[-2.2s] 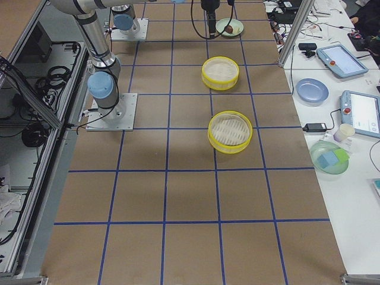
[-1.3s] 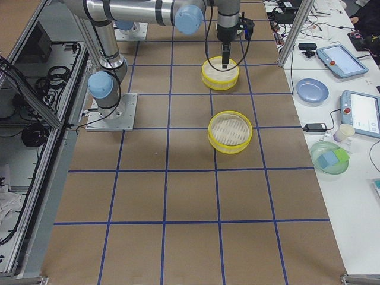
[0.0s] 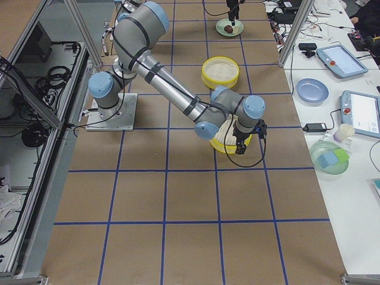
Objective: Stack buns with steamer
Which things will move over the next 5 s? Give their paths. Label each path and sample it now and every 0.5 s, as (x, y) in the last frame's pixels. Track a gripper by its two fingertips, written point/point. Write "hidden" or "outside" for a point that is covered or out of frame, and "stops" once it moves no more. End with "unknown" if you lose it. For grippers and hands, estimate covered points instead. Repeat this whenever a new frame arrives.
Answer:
yellow steamer tray with cloth liner: (230, 132) (230, 132) (230, 132) (230, 132) (230, 132) (229, 132) (229, 131) (229, 129) (231, 120) (232, 103) (233, 81)
white bun: (236, 28) (236, 28) (236, 29) (237, 32) (238, 34) (232, 43) (223, 54) (217, 62) (216, 63) hidden hidden
left gripper: (240, 154)/(240, 148) (236, 154)/(237, 148) (234, 153)/(234, 148) (235, 153)/(235, 149) (236, 153)/(236, 150) (236, 153)/(236, 150) (235, 153)/(235, 150) (236, 150)/(236, 147) (237, 139)/(237, 136) (237, 120)/(237, 117) (235, 97)/(235, 94)
right gripper: (232, 25)/(235, 25) (234, 27)/(237, 28) (235, 29)/(238, 31) (236, 30)/(239, 32) (237, 31)/(240, 33) (230, 39)/(235, 41) (221, 49)/(227, 51) (217, 52)/(224, 54) (224, 37)/(229, 39) (227, 30)/(232, 32) (226, 29)/(232, 31)

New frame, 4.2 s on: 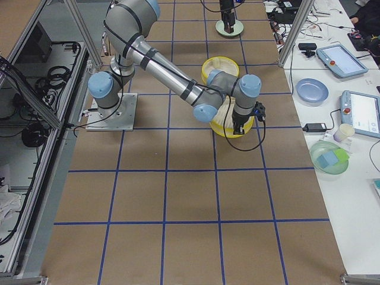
yellow steamer tray with cloth liner: (232, 116) (232, 94) (233, 72) (231, 61) (227, 62) (223, 64) (222, 65) stops
brown bun: (229, 28) hidden hidden hidden hidden hidden hidden hidden (240, 14) (239, 18) (234, 31)
left gripper: (238, 134)/(238, 131) (236, 111)/(236, 108) (234, 88)/(234, 85) (230, 75)/(230, 73) (225, 75)/(225, 73) (221, 76)/(221, 73) (220, 77)/(220, 74) (219, 79)/(219, 76) (219, 81)/(219, 77) (217, 77)/(218, 71) (211, 62)/(211, 57)
right gripper: (227, 31)/(232, 33) (227, 30)/(232, 31) (226, 29)/(232, 30) (226, 28)/(232, 29) (227, 28)/(232, 29) (228, 26)/(233, 27) (230, 21)/(235, 22) (232, 17)/(237, 17) (235, 14)/(240, 13) (235, 17)/(240, 16) (230, 30)/(235, 30)

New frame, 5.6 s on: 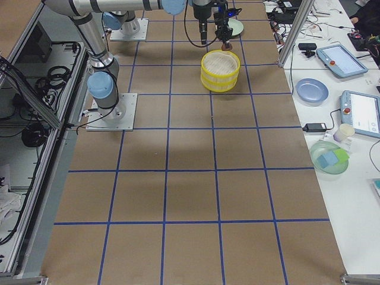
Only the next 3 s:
brown bun: (227, 47) (221, 58) (219, 62) stops
right gripper: (224, 46)/(229, 46) (219, 49)/(228, 48) (218, 40)/(228, 40) (221, 24)/(228, 25) outside outside outside

